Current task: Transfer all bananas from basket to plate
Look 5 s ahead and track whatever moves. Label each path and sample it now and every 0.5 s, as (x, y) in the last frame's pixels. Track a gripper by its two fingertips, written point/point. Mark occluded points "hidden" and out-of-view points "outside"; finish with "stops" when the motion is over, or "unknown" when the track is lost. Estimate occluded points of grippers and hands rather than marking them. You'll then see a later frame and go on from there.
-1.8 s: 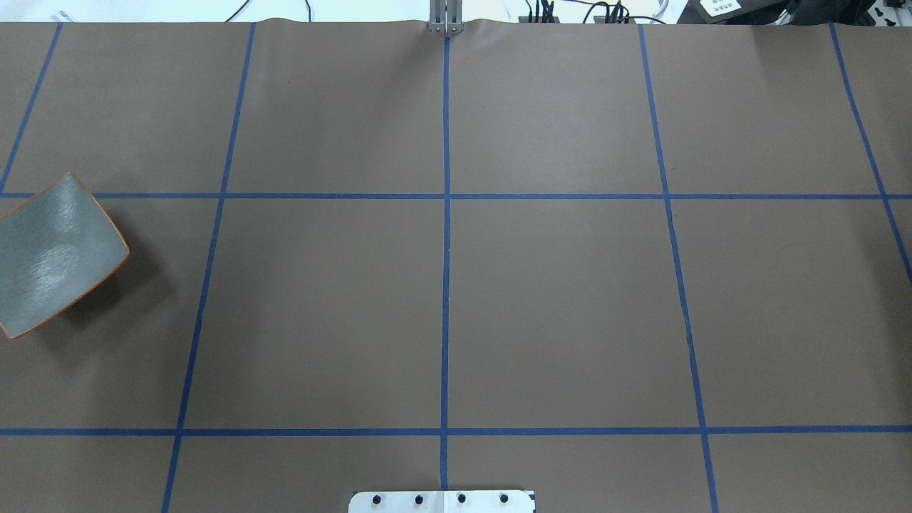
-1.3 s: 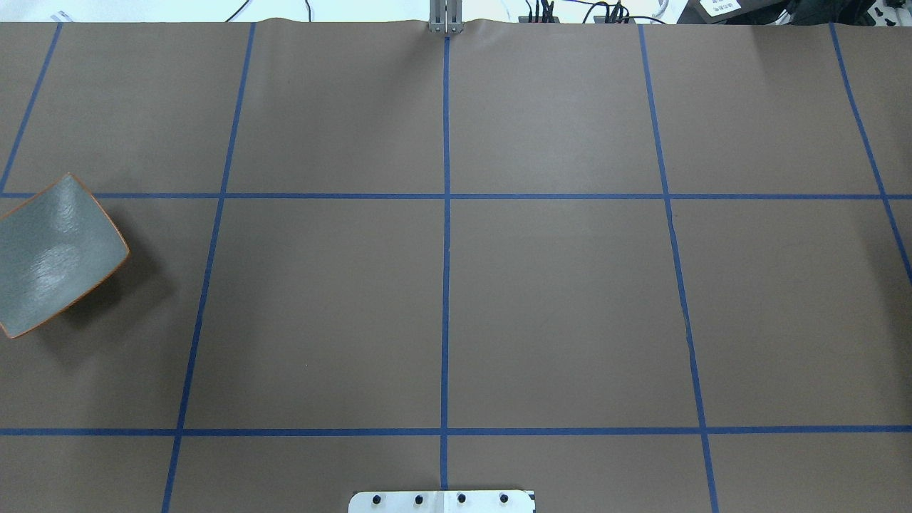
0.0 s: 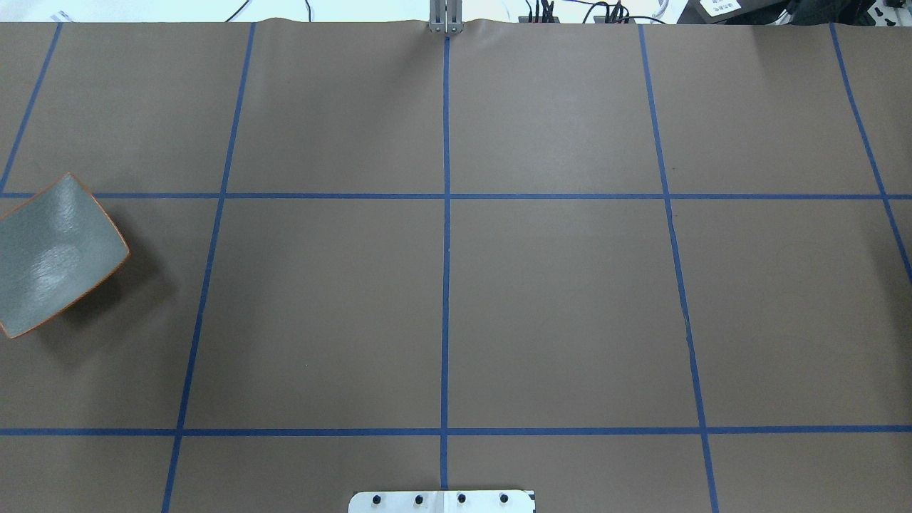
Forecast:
yellow banana: hidden hidden hidden hidden hidden hidden (860, 175) (709, 196) (565, 217) (544, 225) (526, 232)
robot's left gripper: outside outside outside outside outside outside/(52, 151) (148, 148)/(198, 145) (254, 158)/(303, 158) (358, 193)/(409, 201) (427, 239)/(478, 255) (461, 251)/(515, 270)
robot's right gripper: outside outside outside outside outside outside (841, 155)/(866, 153) (652, 165)/(679, 169) (555, 192)/(582, 199) (532, 202)/(559, 209) (516, 204)/(543, 211)

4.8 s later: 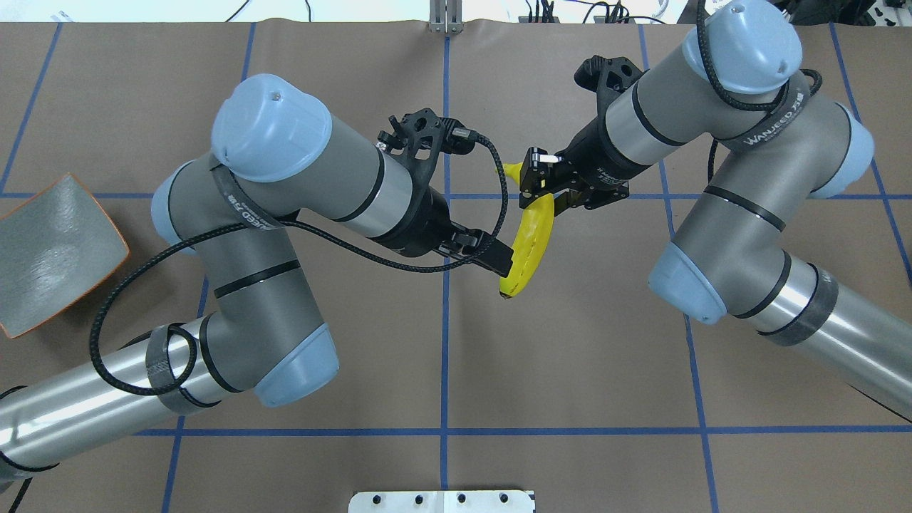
yellow banana: (530, 231) (518, 235) (508, 239) (507, 243) (507, 241) (442, 234) (323, 228) (224, 242) (99, 257) hidden hidden
robot's left gripper: (452, 249)/(505, 268) (473, 251)/(527, 270) (484, 260)/(537, 278) (498, 267)/(528, 277) (504, 268)/(527, 274) (454, 263)/(475, 267) (325, 251)/(346, 255) (189, 272)/(213, 279) (77, 271)/(102, 281) (40, 263)/(64, 274) (20, 266)/(43, 279)
robot's right gripper: (521, 203)/(548, 210) (506, 206)/(533, 213) (497, 207)/(524, 214) (495, 213)/(523, 220) (491, 209)/(531, 219) (522, 184)/(576, 201) (563, 179)/(615, 197) (569, 179)/(621, 197) stops

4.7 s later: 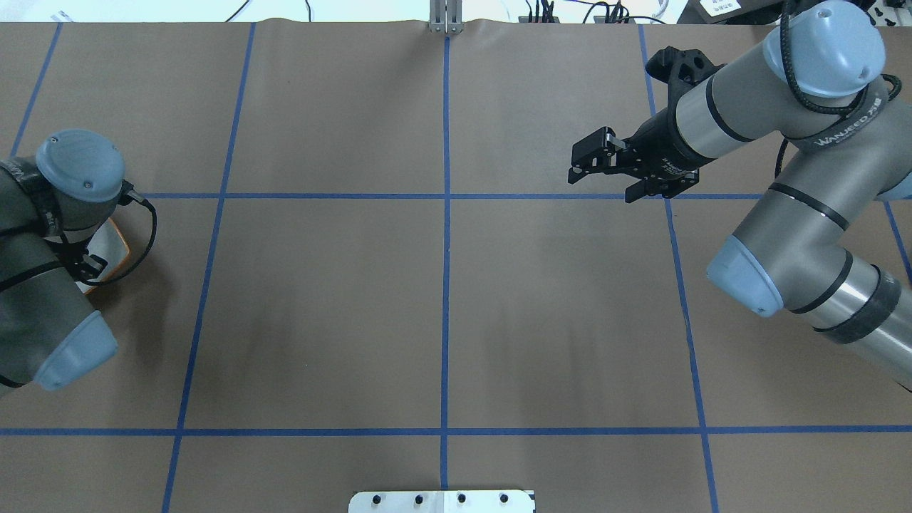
robot's left gripper: (31, 263)/(54, 275) (17, 265)/(42, 279) (9, 234)/(71, 265) (76, 208)/(141, 229) (121, 195)/(187, 208) (124, 196)/(190, 207) stops
robot's right gripper: (571, 179)/(622, 197) (570, 179)/(622, 197) (578, 178)/(629, 196) (658, 164)/(709, 184) (849, 185)/(905, 192) outside outside outside outside outside outside

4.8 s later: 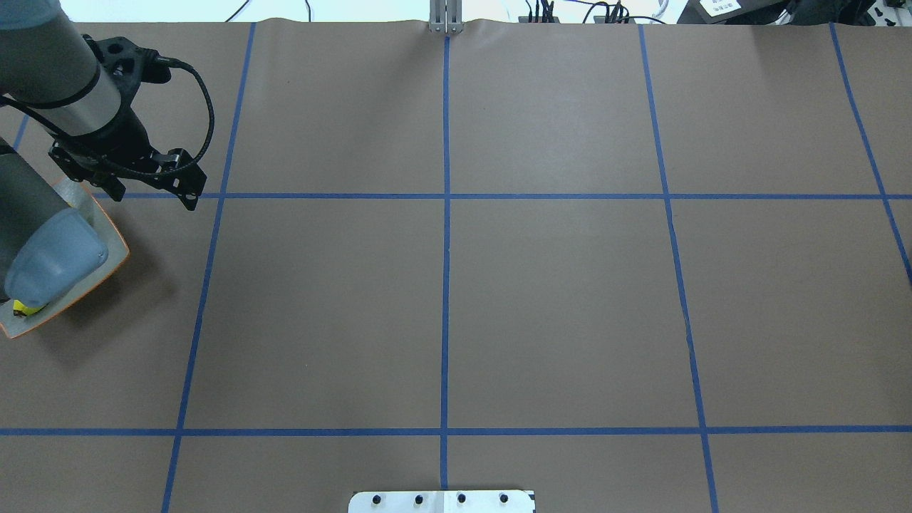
yellow banana: hidden hidden hidden hidden (842, 91) (699, 107) (566, 151) (500, 178) (480, 187) (459, 196) (453, 208)
robot's left gripper: (126, 196)/(193, 205) (135, 198)/(201, 204) (152, 198)/(216, 201) (173, 191)/(235, 189) (202, 178)/(261, 167) (243, 180)/(300, 163) (306, 203)/(363, 179) (357, 210)/(413, 179) (394, 204)/(445, 166) (404, 201)/(453, 160) (413, 196)/(461, 154)
robot's right gripper: outside outside outside outside (855, 89)/(872, 100) (698, 110)/(720, 118) (551, 160)/(575, 167) (484, 193)/(509, 197) (468, 198)/(494, 200) (457, 205)/(483, 207) (449, 217)/(475, 218)

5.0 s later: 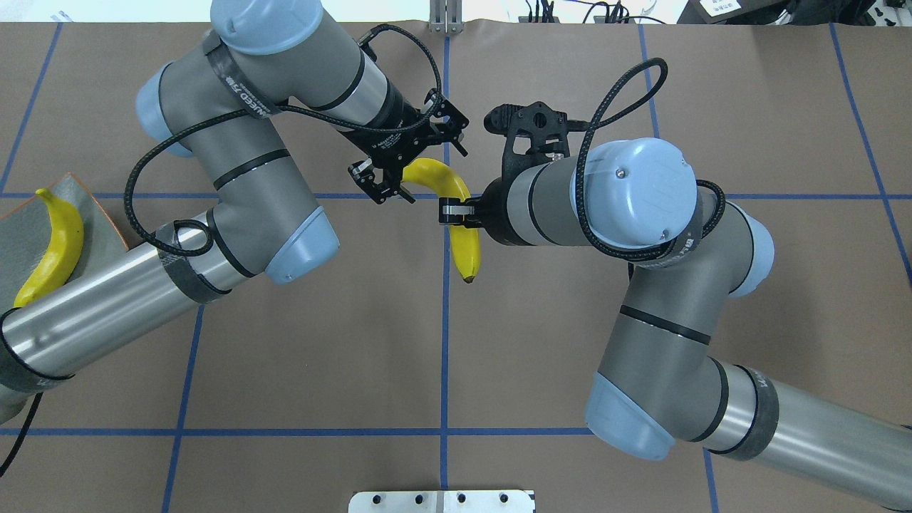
yellow banana: (453, 208) (454, 211) (452, 215) (445, 219) (389, 234) (258, 256) (149, 267) (103, 271) hidden hidden hidden
robot's left gripper: (413, 196)/(461, 154) (417, 197)/(461, 159) (427, 195)/(459, 166) (433, 192)/(454, 173) (382, 206)/(404, 190) (259, 227)/(286, 221) (136, 241)/(167, 243) (77, 246)/(108, 250) (47, 229)/(78, 233) (44, 224)/(78, 228) (40, 198)/(108, 207)
robot's right gripper: (449, 217)/(475, 218) (448, 218)/(475, 219) (448, 218)/(475, 219) (444, 214)/(483, 216) (473, 219)/(533, 222) (505, 227)/(563, 230) (522, 227)/(579, 230) (523, 228)/(579, 230) (522, 226)/(578, 229) (522, 223)/(579, 226) (540, 212)/(597, 216)

